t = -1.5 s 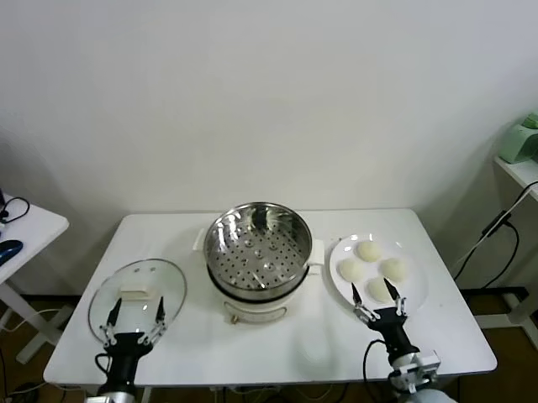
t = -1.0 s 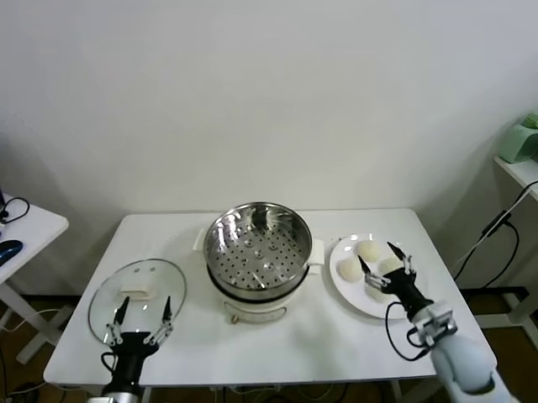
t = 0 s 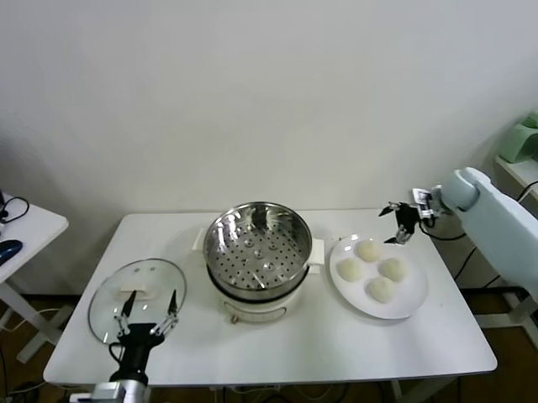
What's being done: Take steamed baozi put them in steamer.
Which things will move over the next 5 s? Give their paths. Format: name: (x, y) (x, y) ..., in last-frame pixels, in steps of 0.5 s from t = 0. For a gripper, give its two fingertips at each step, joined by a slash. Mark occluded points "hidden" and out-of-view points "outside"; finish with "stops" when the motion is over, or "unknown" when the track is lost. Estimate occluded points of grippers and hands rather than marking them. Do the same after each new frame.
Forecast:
white baozi: (368, 250) (367, 250) (366, 250) (366, 250) (366, 250) (361, 241) (345, 205) (307, 194) (281, 203) (274, 216) (266, 229)
robot's left gripper: (133, 294)/(171, 293) (127, 294)/(166, 292) (122, 298)/(161, 296) (121, 300)/(159, 298) (121, 301)/(159, 299) (118, 303)/(157, 300) stops
robot's right gripper: (379, 220)/(384, 247) (371, 229)/(379, 254) (366, 238)/(375, 262) (362, 240)/(371, 264) (364, 242)/(372, 262) (361, 233)/(371, 253) (336, 194)/(354, 211) (281, 190)/(307, 199) (250, 220)/(276, 223) (251, 234)/(276, 235) (249, 236)/(277, 238)

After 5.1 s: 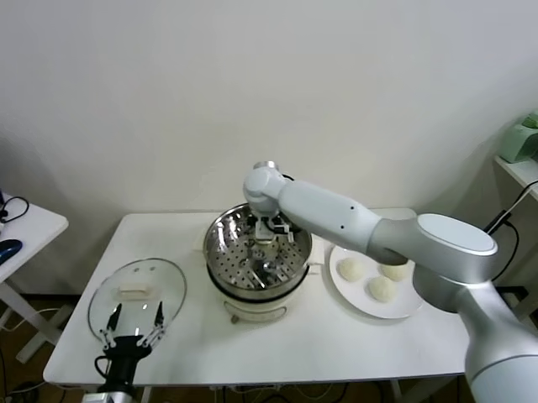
white baozi: (351, 269) (351, 269) (351, 269) (351, 269) (351, 269) (351, 269) (351, 269) (351, 269) (349, 267) (347, 239) (317, 197)
robot's left gripper: (118, 307)/(158, 304) (118, 307)/(157, 304) (125, 298)/(165, 297) (130, 295)/(169, 294) (125, 298)/(164, 296) (125, 299)/(164, 297) (126, 299)/(165, 297) (125, 299)/(164, 297) (125, 299)/(164, 297) (124, 298)/(163, 296) (129, 295)/(168, 294)
robot's right gripper: (248, 236)/(277, 238) (252, 227)/(282, 229) (298, 195)/(323, 215) (363, 212)/(377, 239) (370, 251)/(380, 278) (355, 257)/(363, 283) (348, 256)/(355, 282) (348, 259)/(354, 284) (346, 259)/(351, 280) (346, 230)/(350, 251) (313, 182)/(315, 204)

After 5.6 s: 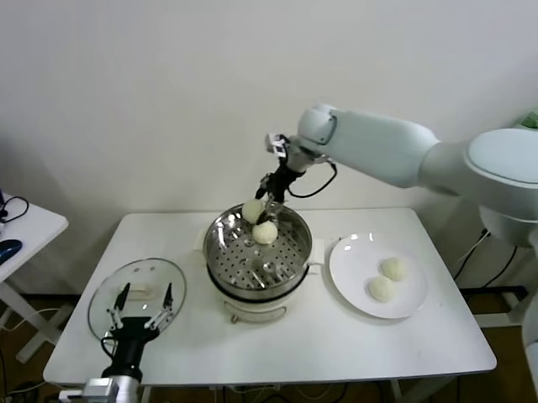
white baozi: (254, 211) (239, 243) (238, 247) (237, 252) (236, 257) stops
robot's left gripper: (127, 287)/(167, 286) (125, 291)/(166, 290) (127, 293)/(167, 292) (126, 294)/(166, 293) (126, 295)/(166, 293) (128, 292)/(167, 290) (127, 294)/(167, 293) (125, 299)/(165, 297) (122, 303)/(162, 300) stops
robot's right gripper: (250, 208)/(252, 231) (237, 238)/(240, 260) (235, 247)/(239, 270) (235, 247)/(239, 272) (238, 241)/(243, 267) (280, 213)/(289, 240) (356, 230)/(370, 259) (385, 257)/(399, 286) (380, 274)/(392, 301) (376, 278)/(388, 305) (376, 280)/(386, 303)

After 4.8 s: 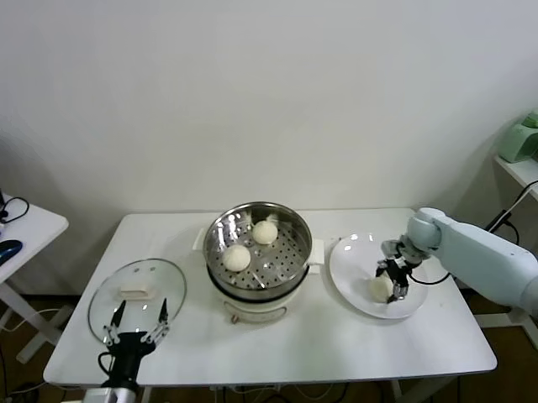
white baozi: (382, 289) (380, 285) (368, 244) (325, 212) (281, 236) (266, 263) (264, 273) stops
robot's left gripper: (123, 304)/(162, 301) (123, 303)/(162, 300) (124, 302)/(163, 300) (130, 303)/(169, 302) (134, 307)/(173, 307) (137, 308)/(176, 308) (137, 312)/(175, 313) (138, 312)/(176, 312) (137, 311)/(175, 312) (135, 308)/(173, 308) (137, 304)/(175, 305)
robot's right gripper: (375, 280)/(386, 305) (374, 277)/(384, 299) (358, 235)/(374, 256) (309, 203)/(336, 214) (260, 241)/(289, 241) (250, 270)/(278, 264) (250, 281)/(278, 273) (250, 284)/(282, 275) (249, 271)/(282, 264) (278, 217)/(309, 232) (365, 204)/(379, 233)

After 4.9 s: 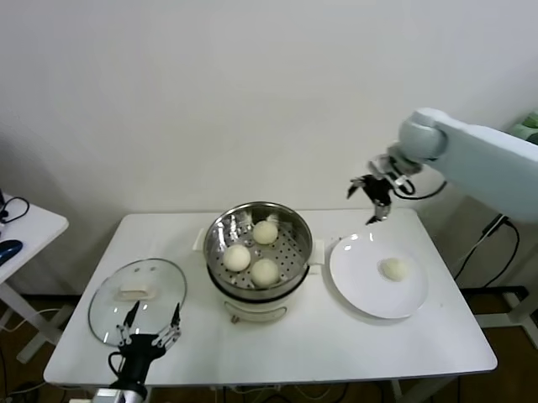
white baozi: (393, 269) (393, 269) (393, 269) (393, 269) (393, 269) (392, 266) (391, 262) (366, 234) (327, 202) (288, 220) (286, 233)
robot's left gripper: (136, 305)/(175, 306) (135, 307)/(174, 308) (134, 308)/(173, 309) (134, 306)/(173, 307) (135, 306)/(174, 307) (135, 306)/(174, 307) (134, 307)/(173, 308) (138, 303)/(177, 304) (146, 295)/(184, 296) (146, 288)/(186, 290) (149, 286)/(189, 288)
robot's right gripper: (348, 200)/(365, 228) (402, 231)/(412, 259) (404, 252)/(413, 279) (394, 257)/(403, 283) (392, 259)/(400, 282) (392, 260)/(398, 282) (390, 260)/(395, 280) (373, 227)/(378, 247) (325, 191)/(328, 212) (285, 212)/(288, 233) (287, 234)/(290, 254)

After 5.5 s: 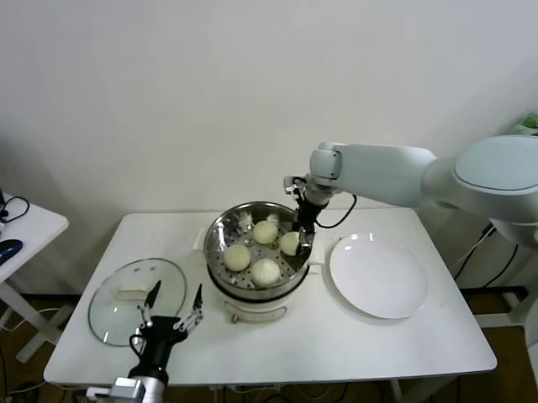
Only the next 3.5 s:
robot's left gripper: (157, 284)/(197, 287) (159, 284)/(198, 286) (160, 281)/(199, 284) (155, 277)/(194, 280) (147, 271)/(187, 274) (147, 266)/(187, 270) (143, 271)/(184, 275) (144, 276)/(183, 280)
robot's right gripper: (292, 237)/(296, 257) (289, 236)/(294, 259) (286, 231)/(291, 257) (282, 204)/(285, 232) (300, 187)/(296, 217) (326, 182)/(309, 210) (354, 199)/(325, 216) (379, 256)/(348, 263)

